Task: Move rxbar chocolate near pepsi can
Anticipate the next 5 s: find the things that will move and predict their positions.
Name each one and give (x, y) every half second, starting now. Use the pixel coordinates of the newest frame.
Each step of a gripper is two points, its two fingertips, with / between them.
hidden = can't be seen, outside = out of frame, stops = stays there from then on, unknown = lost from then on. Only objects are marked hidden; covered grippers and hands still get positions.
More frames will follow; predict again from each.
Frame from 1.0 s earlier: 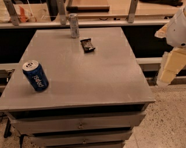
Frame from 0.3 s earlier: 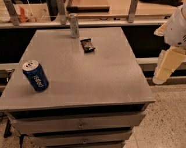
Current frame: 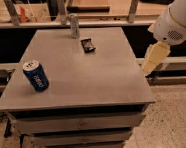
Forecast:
robot gripper with yellow fingers: (144, 73)/(149, 30) (123, 61)/(139, 28) (112, 54)/(133, 27) (108, 54)/(128, 28) (93, 54)/(112, 28) (82, 52)/(100, 29) (74, 50)/(93, 32) (71, 50)/(90, 35) (71, 50)/(91, 37) (74, 49)/(89, 40) (78, 49)/(87, 42)

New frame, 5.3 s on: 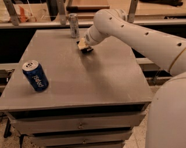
black rxbar chocolate bar: (85, 47) (84, 43) (83, 39) (81, 37) (81, 40) (72, 46) (59, 52) (47, 58) (46, 61) (48, 66) (51, 71)
robot gripper with yellow fingers: (80, 48)/(85, 44) (79, 44)/(84, 41) (78, 40)/(82, 38) (77, 37)/(80, 34) (77, 38)/(80, 36) (68, 43)/(71, 41) (55, 49)/(58, 47) (43, 55)/(46, 52) (41, 58)/(44, 55) (42, 60)/(46, 53) (42, 65)/(56, 40)

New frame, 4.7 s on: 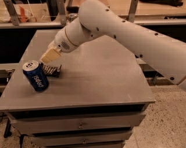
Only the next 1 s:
robot gripper with yellow fingers: (42, 62)/(47, 51) (42, 65)/(57, 39) (45, 64)/(61, 37)

